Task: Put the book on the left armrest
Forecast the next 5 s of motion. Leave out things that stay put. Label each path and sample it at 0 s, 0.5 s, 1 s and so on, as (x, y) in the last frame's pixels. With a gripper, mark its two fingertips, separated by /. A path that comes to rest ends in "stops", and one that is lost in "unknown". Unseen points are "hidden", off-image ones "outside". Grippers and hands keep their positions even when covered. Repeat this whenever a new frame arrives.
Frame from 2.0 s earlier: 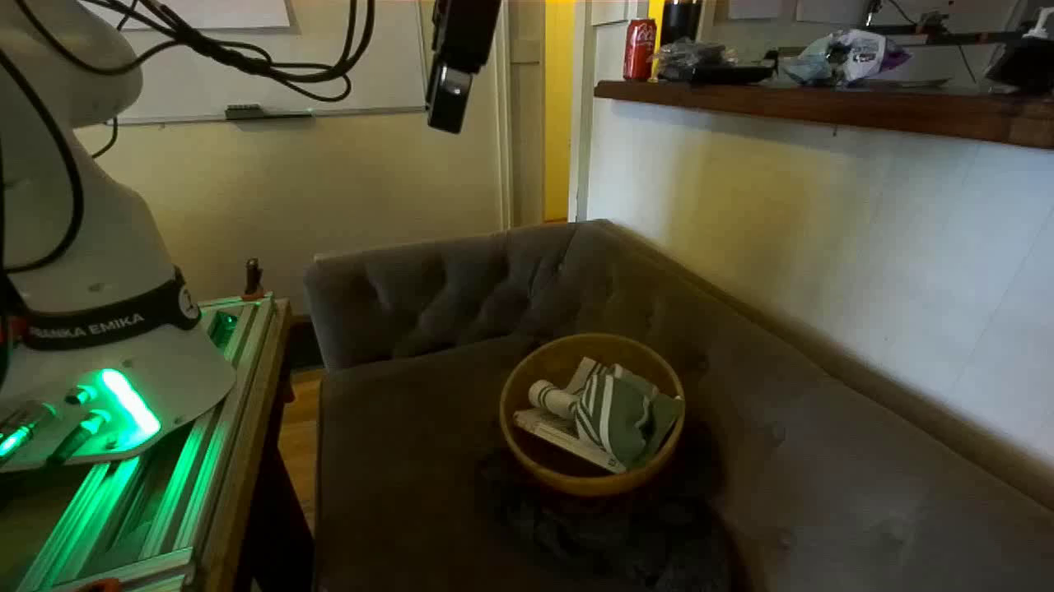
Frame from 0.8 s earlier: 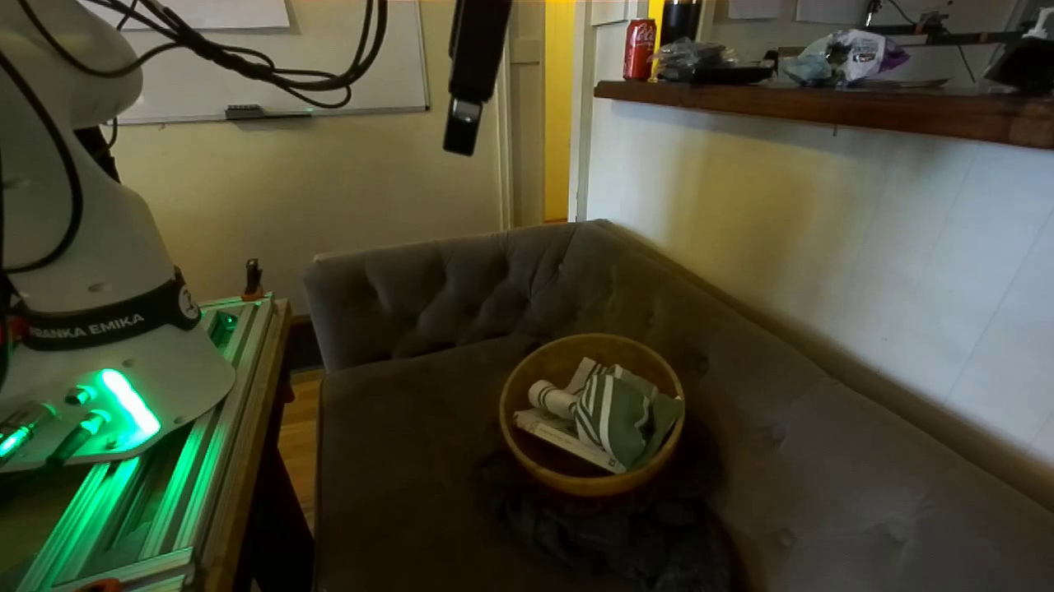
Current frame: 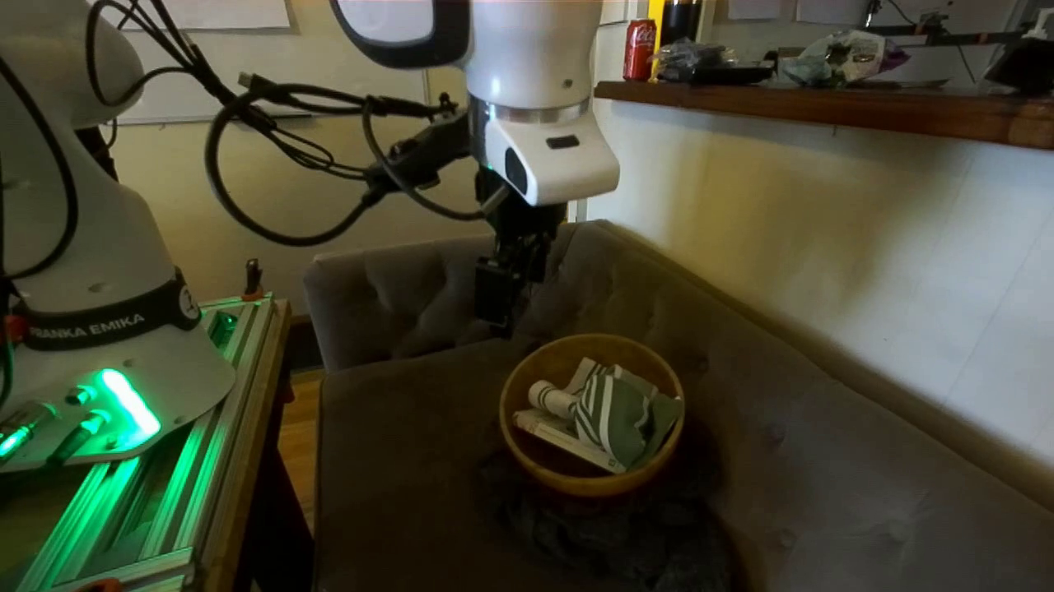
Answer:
gripper: (503, 335)/(534, 285) (505, 337)/(539, 286) (492, 404)/(537, 357) (510, 442)/(543, 397) (521, 450)/(553, 405) (529, 455)/(559, 410) (525, 455)/(552, 415) (533, 443)/(557, 406) (549, 445)/(562, 427) (552, 462)/(569, 438) (563, 452)/(570, 440)

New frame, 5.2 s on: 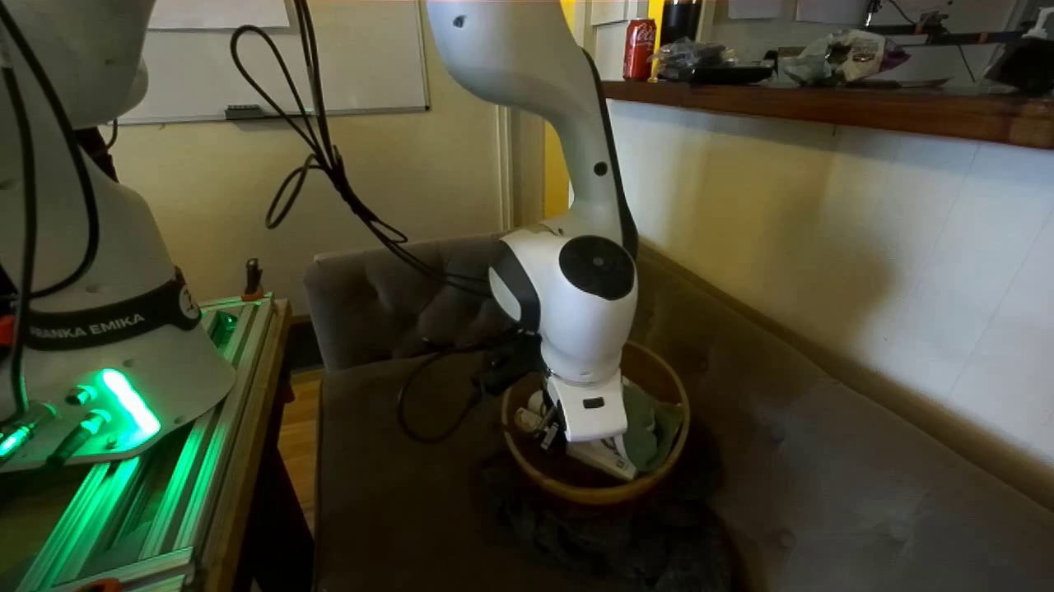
white paperback book: (576, 444) (553, 396) (529, 348) (508, 311) (489, 297) (471, 284) (458, 257) (435, 208) (436, 192) (443, 200) (448, 210)
gripper: (558, 450)/(566, 438) (530, 404)/(539, 391) (506, 348)/(510, 334) (487, 289)/(487, 278) (455, 264)/(452, 255) (458, 275)/(455, 267) (448, 245)/(445, 236) (430, 199)/(426, 189) (435, 184)/(433, 174) (459, 193)/(457, 183) (444, 204)/(442, 194)

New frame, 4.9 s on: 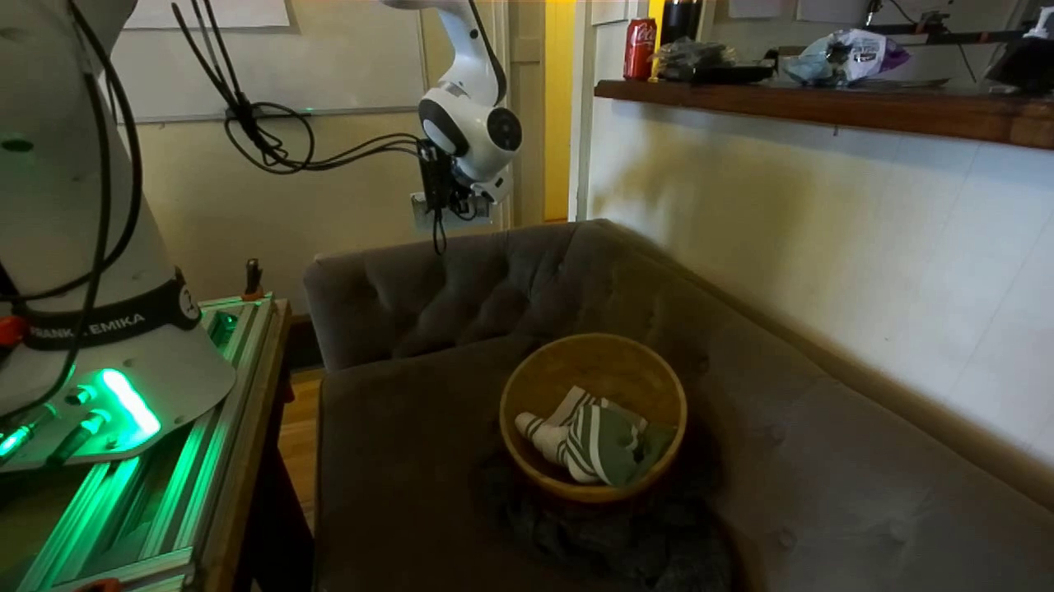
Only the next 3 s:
white paperback book: (450, 209) (439, 215) (451, 229) (472, 228) (483, 227) stops
gripper: (447, 203)/(445, 194) (437, 210)/(435, 201) (452, 227)/(450, 218) (473, 232)/(469, 224) (485, 234)/(481, 224) (523, 233)/(507, 212) (551, 213)/(528, 199)

